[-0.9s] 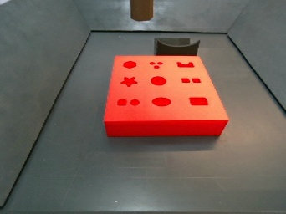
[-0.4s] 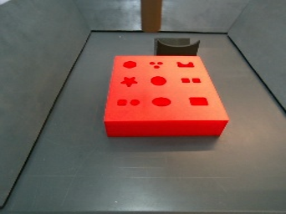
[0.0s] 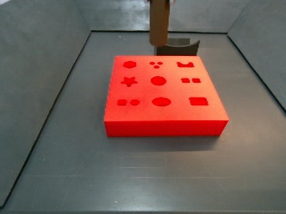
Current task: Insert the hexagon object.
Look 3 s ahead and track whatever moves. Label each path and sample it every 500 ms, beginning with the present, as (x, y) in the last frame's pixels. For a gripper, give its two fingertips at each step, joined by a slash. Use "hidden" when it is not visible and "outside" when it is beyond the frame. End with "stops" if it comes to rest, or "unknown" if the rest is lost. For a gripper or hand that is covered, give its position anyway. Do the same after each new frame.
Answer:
brown hexagonal peg: (160, 19) (138, 38) (134, 31) (130, 33) (129, 38) (130, 44) (126, 49)
gripper: (170, 3)/(149, 2) (146, 33)/(131, 29) (140, 27)/(128, 23) (134, 27)/(123, 22) (134, 35)/(122, 31) (137, 40)/(124, 36) (130, 45)/(118, 41)

